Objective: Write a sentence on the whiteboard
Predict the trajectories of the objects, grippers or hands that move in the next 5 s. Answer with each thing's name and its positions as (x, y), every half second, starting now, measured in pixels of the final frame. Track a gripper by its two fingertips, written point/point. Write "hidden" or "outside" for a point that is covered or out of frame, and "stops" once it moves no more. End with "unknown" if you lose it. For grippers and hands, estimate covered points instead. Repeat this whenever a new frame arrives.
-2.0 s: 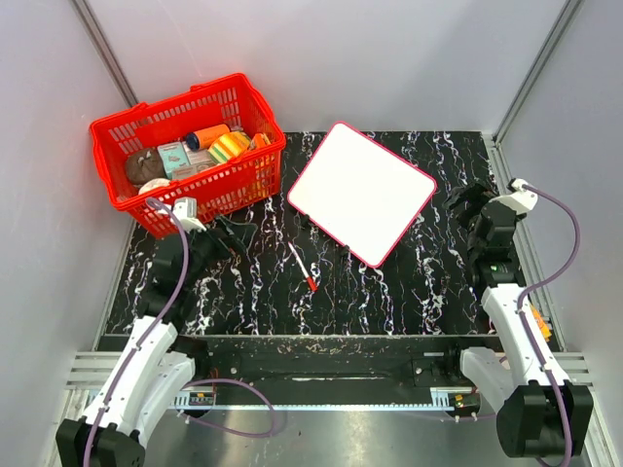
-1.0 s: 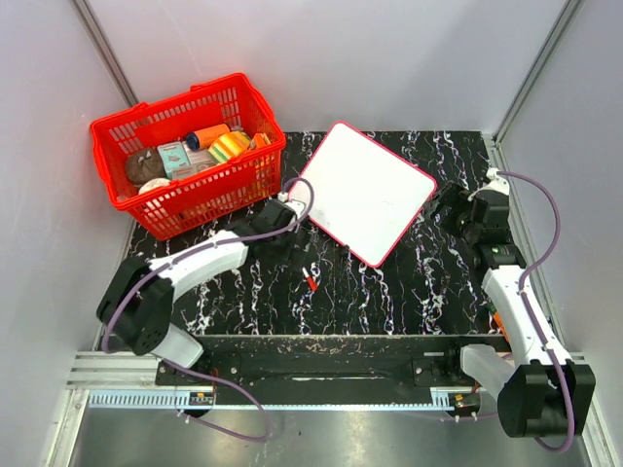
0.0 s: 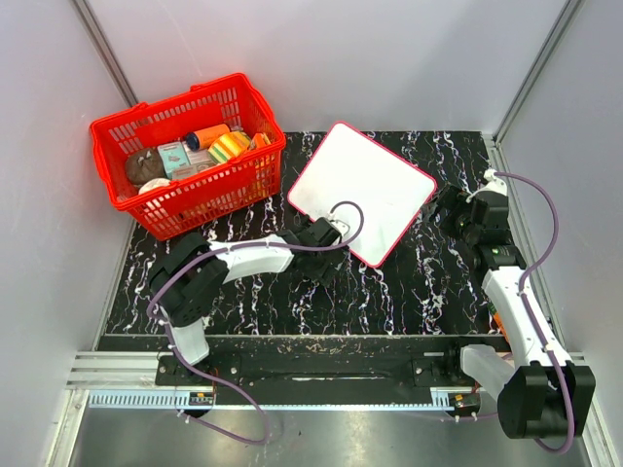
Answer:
white marker with red cap: hidden hidden (311, 261) (311, 259) (314, 255) (317, 252) (326, 250) (330, 251) (342, 241) (346, 235) (346, 238)
robot's left gripper: (310, 268)/(329, 280) (311, 250)/(332, 269) (296, 255)/(309, 266) (307, 263)/(307, 263) (300, 268)/(300, 268) (311, 256)/(311, 256) (322, 255)/(322, 255) (328, 254)/(328, 254) (326, 248)/(334, 259) (329, 262)/(330, 264) (329, 264)/(330, 265)
robot's right gripper: (424, 207)/(452, 220) (424, 207)/(453, 220) (423, 207)/(451, 219) (421, 208)/(449, 219) (414, 211)/(441, 219) (391, 217)/(409, 220) (348, 233)/(360, 231) (332, 238)/(337, 237) (332, 237)/(333, 237) (336, 238)/(342, 235) (337, 241)/(342, 239)

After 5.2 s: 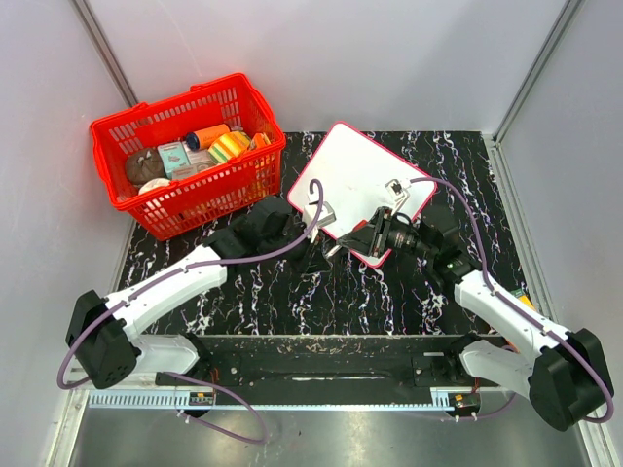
red-framed whiteboard: (362, 195) (362, 195) (362, 195) (362, 195) (363, 193) (364, 196) (370, 200) (375, 203) stops
white marker with red cap: (347, 239) (354, 239) (385, 232) (412, 231) (420, 232) (423, 232) (428, 233) stops
robot's left gripper: (330, 266)/(331, 267) (321, 254)/(334, 273) (310, 257)/(328, 269) (332, 258)/(347, 267) (343, 247)/(352, 253) (350, 254)/(354, 256) (373, 271)/(391, 282) (329, 272)/(350, 281) (314, 257)/(331, 262) (324, 247)/(331, 249) (327, 250)/(331, 251)
robot's right gripper: (338, 240)/(341, 239) (339, 243)/(340, 242) (381, 230)/(384, 230) (415, 225)/(418, 225) (421, 227)/(424, 228) (422, 227)/(424, 227) (429, 228)/(432, 229) stops

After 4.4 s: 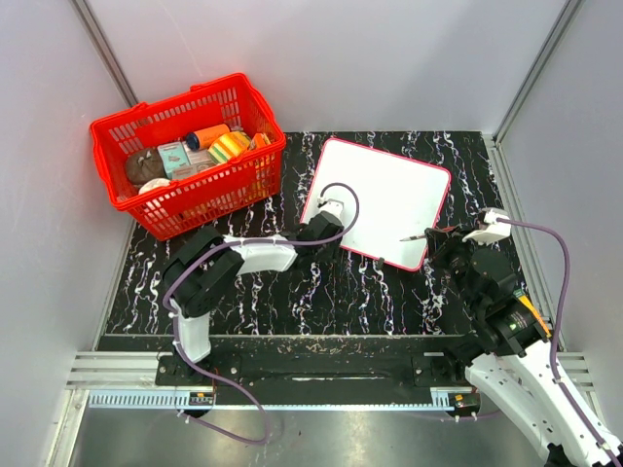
red-framed whiteboard: (375, 203) (375, 205) (377, 217) (381, 229) (384, 234) stops
white marker with red cap: (429, 234) (429, 234) (428, 236) (428, 238) (426, 239) (423, 241) (420, 241) (414, 243) (404, 241) stops
robot's left gripper: (322, 248)/(334, 251) (326, 248)/(330, 249) (334, 262)/(338, 263) (340, 289)/(347, 291) (332, 313)/(356, 324) (318, 260)/(340, 267) (284, 224)/(303, 226) (280, 229)/(298, 230) (265, 232)/(284, 232) (275, 241)/(292, 239) (310, 231)/(323, 231)
robot's right gripper: (429, 229)/(432, 230) (428, 230)/(431, 231) (428, 231)/(431, 232) (427, 233)/(430, 234) (425, 234)/(428, 235) (423, 235)/(426, 236) (420, 236)/(423, 237) (414, 238)/(417, 238) (403, 236)/(406, 236) stops

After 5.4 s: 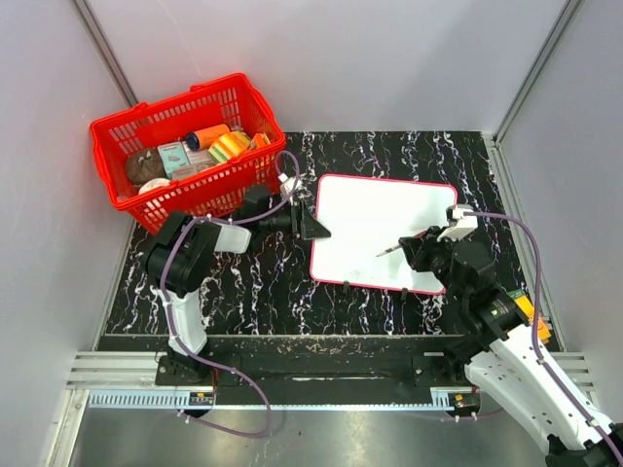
white marker with red cap: (402, 244) (403, 246) (401, 244) (387, 231) (370, 202) (352, 195) (362, 185) (362, 189) (358, 190) (356, 191) (359, 196)
robot's left gripper: (323, 232)/(330, 232) (327, 236)/(328, 236) (325, 243)/(326, 243) (327, 251)/(327, 251) stops
robot's right gripper: (402, 239)/(405, 239) (403, 240)/(406, 240) (401, 240)/(404, 240) (385, 224)/(387, 224) (368, 194)/(371, 194) (344, 193)/(347, 192) (365, 178)/(368, 177) (357, 188)/(359, 187) (353, 190)/(356, 189) (353, 188)/(356, 187) (355, 193)/(358, 193)

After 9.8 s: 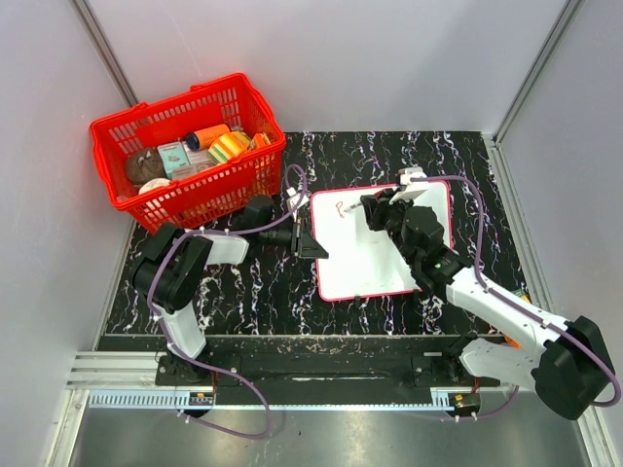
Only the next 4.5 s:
white marker with red cap: (366, 201) (367, 200) (367, 200) (367, 202) (369, 205) (370, 198) (368, 195) (374, 191) (375, 195) (375, 197)
robot's right gripper: (365, 196)/(368, 196) (367, 195)/(369, 194) (367, 194)/(370, 193) (367, 197)/(370, 196) (368, 201)/(370, 201) (369, 192)/(372, 192) (367, 190)/(370, 190) (375, 185)/(378, 185) (374, 191)/(377, 191) (374, 192)/(377, 192)

